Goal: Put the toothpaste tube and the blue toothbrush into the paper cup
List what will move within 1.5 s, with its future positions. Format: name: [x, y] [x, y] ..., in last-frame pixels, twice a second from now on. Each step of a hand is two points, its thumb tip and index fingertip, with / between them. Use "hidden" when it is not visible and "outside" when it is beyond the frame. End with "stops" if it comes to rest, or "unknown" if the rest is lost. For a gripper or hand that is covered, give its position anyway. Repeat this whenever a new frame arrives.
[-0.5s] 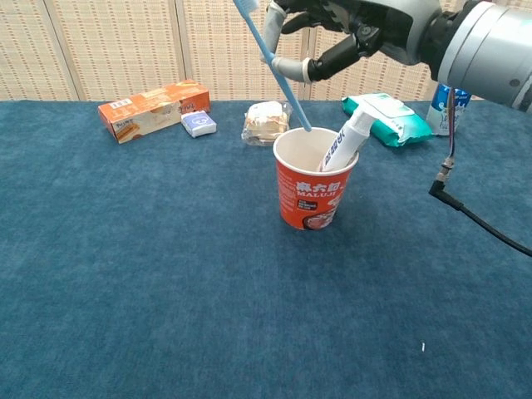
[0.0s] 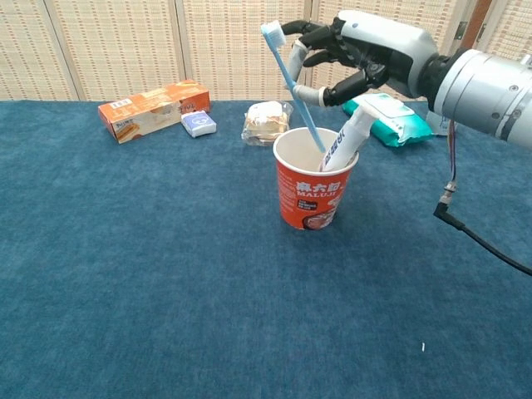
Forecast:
blue toothbrush: [293, 84] [297, 121] [286, 161] [288, 149]
five-fingered robot hand: [295, 90]/[288, 86] [298, 122]/[289, 116] [302, 131]/[292, 117] [309, 103]/[293, 81]

